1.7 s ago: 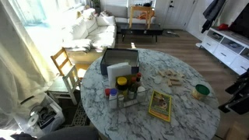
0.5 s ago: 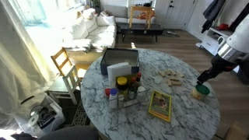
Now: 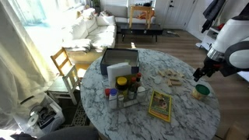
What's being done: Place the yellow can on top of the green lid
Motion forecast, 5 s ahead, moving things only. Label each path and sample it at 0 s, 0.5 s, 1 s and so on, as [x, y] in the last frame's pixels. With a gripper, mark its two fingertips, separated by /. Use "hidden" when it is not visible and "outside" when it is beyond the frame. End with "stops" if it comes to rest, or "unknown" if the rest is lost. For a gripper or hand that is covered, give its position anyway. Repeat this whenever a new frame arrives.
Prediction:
gripper: [208, 77]/[196, 81] [208, 77]/[196, 81] [211, 88]/[197, 89] [203, 90]/[190, 89] [202, 88]/[189, 86] [200, 87]/[188, 85] [197, 86]/[189, 85] [196, 86]/[192, 85] [195, 85]/[195, 85] [196, 83]/[196, 83] [195, 86]/[194, 86]

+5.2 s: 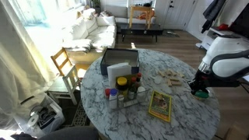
green lid: [201, 94] [194, 103] [190, 104] [185, 109] stops
yellow can: [201, 93] [201, 93] hidden hidden [201, 93] [201, 93] [201, 93] [201, 93] [203, 94] [204, 95] [205, 98]
gripper: [193, 93]/[193, 93] [186, 103]/[185, 103] [183, 103]/[183, 103] [184, 105]/[181, 105] [189, 93]/[180, 94] [200, 80]/[188, 80] [203, 84]/[191, 84] [206, 89]/[194, 89] [203, 93]/[197, 93] [200, 92]/[198, 92] [202, 96]/[200, 97]

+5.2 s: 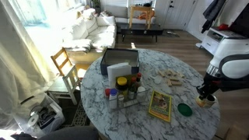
green lid: [185, 110] [185, 110] [185, 110] [185, 110] [185, 110] [185, 110] [185, 110] [185, 110] [185, 110] [184, 109] [182, 104]
yellow can: [206, 101] [203, 108] [197, 110] [194, 109] [191, 109] [189, 108] [188, 108] [188, 108] [188, 108] [187, 107] [184, 102]
gripper: [202, 98]/[201, 99] [201, 107]/[199, 107] [195, 109]/[194, 110] [190, 107]/[189, 108] [190, 108]/[188, 109] [186, 108]/[185, 108] [187, 109]/[185, 109] [184, 107]/[183, 108] [185, 108]/[184, 108] [185, 107]/[184, 108] [181, 102]/[180, 103]

